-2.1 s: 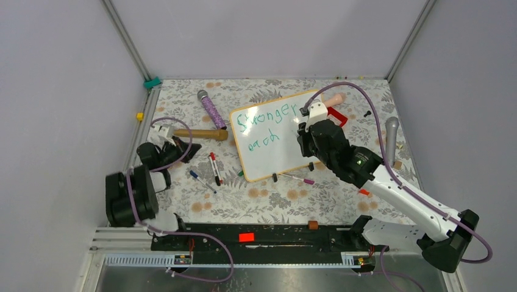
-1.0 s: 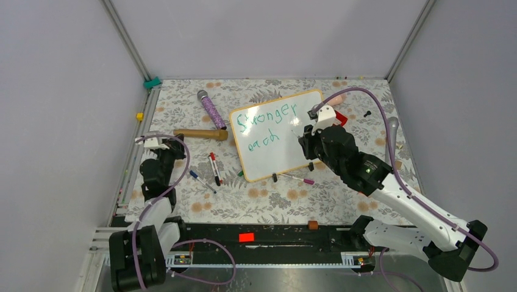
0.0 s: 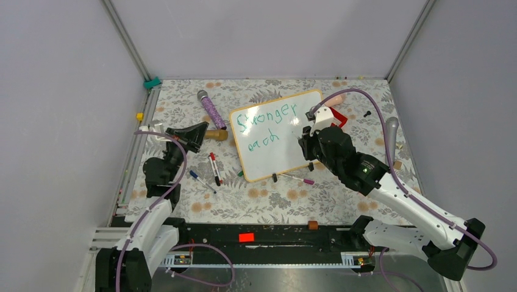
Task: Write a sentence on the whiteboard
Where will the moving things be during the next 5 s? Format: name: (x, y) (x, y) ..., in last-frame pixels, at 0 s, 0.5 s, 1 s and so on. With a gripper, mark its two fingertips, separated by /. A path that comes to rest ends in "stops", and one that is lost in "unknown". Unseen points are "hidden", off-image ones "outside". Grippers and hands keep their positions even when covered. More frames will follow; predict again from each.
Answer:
robot's left gripper: (206, 122)/(206, 122) (218, 133)/(224, 133) (224, 138)/(227, 137) (233, 144)/(233, 144) (230, 147)/(235, 148) (235, 141)/(242, 144) (241, 138)/(242, 139) (244, 138)/(245, 138) (251, 136)/(251, 136) stops
robot's right gripper: (300, 140)/(302, 139) (300, 139)/(302, 138) (301, 139)/(302, 139) (300, 141)/(302, 141) (301, 143)/(302, 142) (300, 143)/(302, 143) (300, 143)/(301, 143) (299, 144)/(301, 144) (301, 145)/(303, 144) (295, 140)/(297, 140) (288, 141)/(289, 140)

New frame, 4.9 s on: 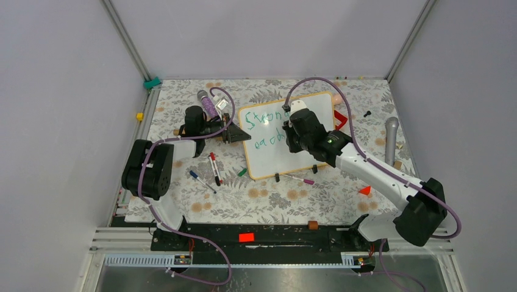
robot's right gripper: (288, 141)/(290, 141) (283, 133)/(285, 133) (283, 133)/(284, 133) (284, 136)/(285, 135) (287, 144)/(288, 144) (290, 139)/(291, 139) (303, 134)/(305, 134) (304, 135)/(306, 134) (300, 137)/(302, 136) (303, 139)/(305, 138) (303, 132)/(305, 131)

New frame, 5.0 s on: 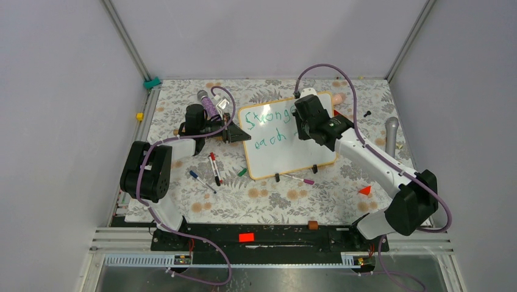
robot's right gripper: (303, 130)/(304, 130) (303, 128)/(304, 127) (305, 136)/(306, 136) (308, 135)/(309, 135) (302, 139)/(304, 138) (301, 140)/(303, 139) (305, 138)/(307, 138) (311, 131)/(313, 131) (312, 133)/(314, 132) (312, 136)/(313, 136) (315, 136)/(317, 135)

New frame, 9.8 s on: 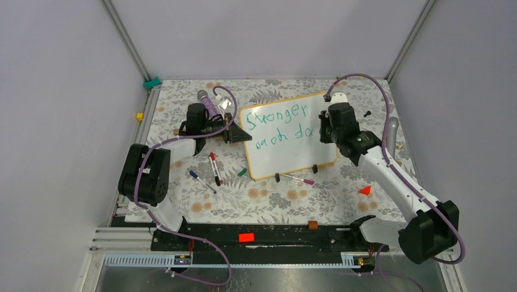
green marker pen: hidden hidden hidden hidden hidden hidden (324, 136) (324, 139) (324, 143) (322, 146) (320, 148)
robot's left gripper: (252, 138)/(252, 138) (252, 138)/(252, 138) (252, 138)/(252, 138) (252, 138)/(252, 138) (252, 138)/(252, 138) (252, 138)/(252, 138) (252, 138)/(252, 138) (247, 142)/(255, 148) (221, 142)/(237, 149) (210, 162)/(225, 158) (225, 166)/(236, 167)
robot's right gripper: (322, 131)/(324, 131) (321, 133)/(323, 133) (323, 135)/(324, 135) (324, 132)/(326, 132) (324, 131)/(326, 131) (324, 143)/(326, 143) (319, 142)/(320, 142) (326, 136)/(328, 136) (323, 142)/(324, 141) (318, 143)/(320, 143) (318, 144)/(319, 144)

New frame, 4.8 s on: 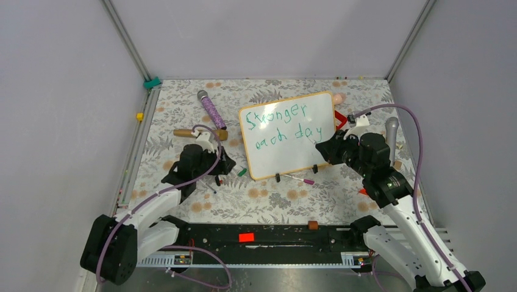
green marker pen: (320, 148) (320, 148) (318, 149) (312, 151) (301, 157) (269, 172) (256, 165) (254, 167) (254, 172) (253, 176) (249, 185)
green marker cap: (242, 173) (242, 173) hidden hidden hidden (233, 169) (235, 168) (239, 172) (243, 178) (246, 184) (244, 191)
robot's left gripper: (222, 162)/(234, 162) (231, 170)/(242, 172) (239, 169)/(244, 170) (239, 172)/(241, 173) (234, 170)/(235, 171) (232, 170)/(233, 170) (237, 169)/(237, 170) (238, 171)/(238, 172) (238, 172)/(239, 172) (247, 184)/(248, 185) (244, 192)/(244, 193)
robot's right gripper: (317, 144)/(319, 144) (318, 144)/(320, 144) (318, 145)/(320, 145) (318, 146)/(319, 146) (302, 154)/(303, 154) (266, 174)/(267, 173) (255, 164)/(256, 163) (253, 165)/(254, 164) (250, 167)/(251, 166) (252, 179)/(253, 178) (246, 189)/(247, 188)

